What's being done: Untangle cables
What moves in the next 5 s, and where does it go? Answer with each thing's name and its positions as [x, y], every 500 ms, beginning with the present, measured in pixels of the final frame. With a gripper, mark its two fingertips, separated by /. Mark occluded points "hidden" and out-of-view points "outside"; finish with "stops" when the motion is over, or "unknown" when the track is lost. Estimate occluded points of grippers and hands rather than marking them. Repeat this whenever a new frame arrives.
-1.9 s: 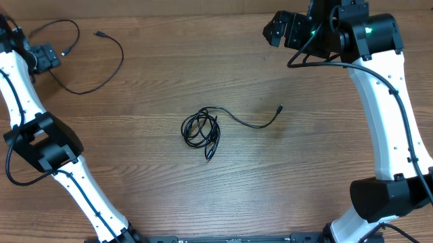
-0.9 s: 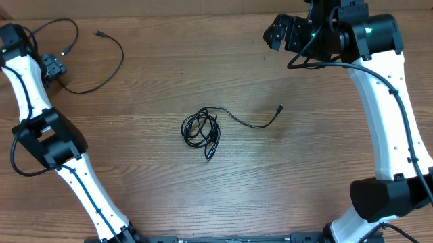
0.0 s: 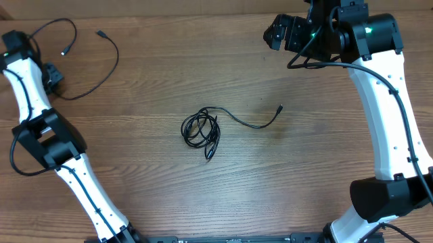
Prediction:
short black cable with small plugs: [72, 58] [68, 53] [73, 32] [64, 55] [66, 54] [68, 54] [70, 54] [70, 54] [70, 54] [68, 54] [58, 54]
robot's left gripper: [52, 90]/[52, 90] [45, 58]/[45, 58] outside [13, 71]/[36, 56] [49, 57]/[69, 40] [30, 35]/[59, 19] [35, 56]/[61, 41] [109, 54]/[134, 59] [110, 66]/[128, 75] [109, 64]/[122, 70] [107, 71]/[107, 71]

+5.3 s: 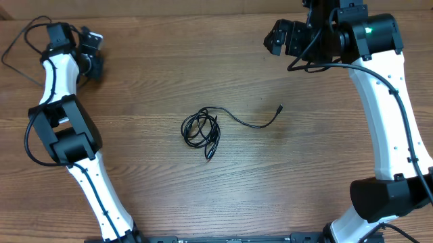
short black cable with small plugs: [51, 53] [38, 42] [50, 43] stops
long black cable: [221, 127] [221, 127] [221, 127] [221, 127] [221, 127] [221, 127] [221, 127] [221, 127] [221, 127] [219, 124] [212, 107]
black cable with silver USB plug: [202, 132] [202, 132] [202, 132] [202, 132] [202, 132] [202, 132] [202, 132] [202, 132] [202, 132] [203, 126] [204, 103]
robot's left gripper: [95, 66]/[95, 66] [63, 10]/[63, 10] [56, 30]/[82, 17] [61, 44]/[87, 28] [136, 50]/[164, 38] [154, 72]/[190, 71] [154, 103]/[187, 102] [155, 106]/[188, 105] [152, 105]/[185, 104] [165, 105]/[196, 103] [180, 105]/[208, 104]
robot's right gripper: [267, 44]/[301, 52] [267, 44]/[301, 52] [267, 44]/[301, 52] [268, 47]/[301, 55] [263, 61]/[296, 70] [254, 81]/[283, 91] [220, 108]/[241, 114] [208, 120]/[224, 125] [212, 125]/[217, 127] [213, 119]/[213, 119] [204, 87]/[204, 87]

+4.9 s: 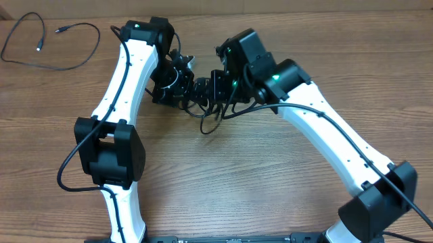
long black cable: [212, 109] [211, 100] [272, 85] [245, 95] [258, 86] [233, 93] [230, 78] [224, 90] [223, 91] [223, 80] [221, 71]
black cable with silver USB plug: [204, 105] [205, 96] [268, 82] [240, 98] [256, 88] [231, 95] [229, 77] [232, 92] [234, 93] [233, 77] [218, 67]
robot's left gripper: [179, 106]/[207, 104] [172, 104]/[200, 103] [159, 103]/[189, 102] [203, 95]/[225, 92] [201, 92]/[224, 84] [208, 91]/[234, 84] [190, 86]/[206, 84] [189, 85]/[204, 82] [213, 85]/[228, 84] [217, 71]/[235, 72] [204, 62]/[206, 62]
robot's right gripper: [205, 93]/[205, 93] [222, 78]/[222, 78] [269, 53]/[269, 53] [258, 54]/[258, 54] [251, 47]/[251, 47] [244, 47]/[244, 47] stops

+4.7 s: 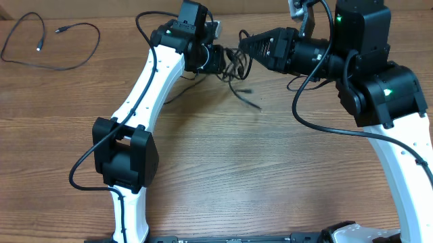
long black cable: [223, 74] [220, 69] [250, 42] [247, 42] [234, 50] [208, 77] [210, 83] [214, 78] [226, 76] [235, 76] [226, 62]
black cable with silver USB plug: [231, 69] [210, 66] [198, 34] [167, 38] [153, 42] [191, 42] [201, 41] [199, 39] [213, 39] [222, 42] [200, 45]
robot's left gripper: [213, 65]/[223, 65] [196, 64]/[196, 64] [181, 26]/[181, 26] [127, 25]/[127, 25] [121, 31]/[121, 31] [172, 29]/[172, 29] [187, 27]/[187, 27] [178, 24]/[178, 24] [190, 30]/[190, 30] [203, 37]/[203, 37] [161, 40]/[161, 40]
robot's right gripper: [243, 46]/[243, 46] [262, 39]/[262, 39] [344, 42]/[344, 42] [388, 58]/[388, 58] [381, 52]/[389, 61] [299, 42]/[320, 57] [225, 65]/[247, 69] [218, 65]/[236, 71] [217, 52]/[235, 60] [225, 40]/[230, 42] [233, 57]/[233, 57]

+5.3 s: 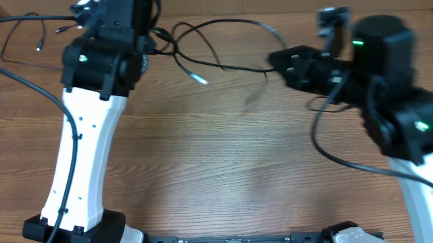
long black cable: [216, 49] [242, 47] [260, 49] [254, 61] [231, 82] [237, 87] [242, 88] [243, 88] [264, 81] [299, 70] [292, 74]
black cable with silver USB plug: [177, 47] [154, 50] [132, 57] [129, 62] [151, 55] [182, 54] [197, 58] [195, 59] [185, 65] [172, 74] [235, 77]
robot's left gripper: [120, 43]/[120, 43] [99, 49]/[99, 49] [100, 47]/[101, 47] [96, 53]/[96, 53] [133, 47]/[133, 47] [169, 49]/[169, 48] [183, 53]/[183, 53] [185, 54]/[185, 54] [148, 59]/[149, 59] [168, 67]/[168, 67] [221, 67]/[221, 67]
robot's right gripper: [273, 58]/[273, 58] [372, 30]/[372, 30] [412, 23]/[412, 23] [431, 37]/outside [332, 34]/[351, 49] [224, 72]/[248, 53] [210, 70]/[235, 45] [226, 54]/[232, 49] [261, 31]/[261, 31] [322, 15]/[322, 15] [321, 15]/[321, 15]

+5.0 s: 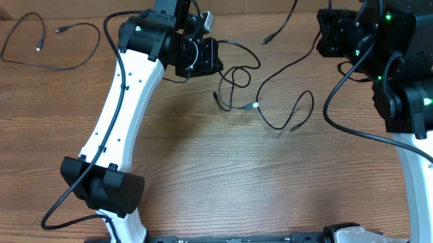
long black cable: [292, 74] [294, 73] [277, 71] [259, 68] [253, 68] [255, 67] [256, 66] [260, 64] [270, 56] [224, 53] [194, 45]
black cable with silver USB plug: [235, 77] [257, 113] stops
robot's left gripper: [221, 67]/[221, 67] [199, 83]/[229, 80] [211, 68]/[242, 70] [237, 51]/[263, 66] [246, 57]/[264, 73] [233, 62]/[248, 74] [233, 59]/[247, 71] [240, 70]/[240, 71] [237, 62]/[237, 62] [154, 11]/[154, 11] [154, 11]/[154, 11]
robot's right gripper: [321, 15]/[321, 15] [321, 16]/[321, 16] outside outside outside outside outside outside outside outside/[358, 19] [288, 21]/[312, 35]

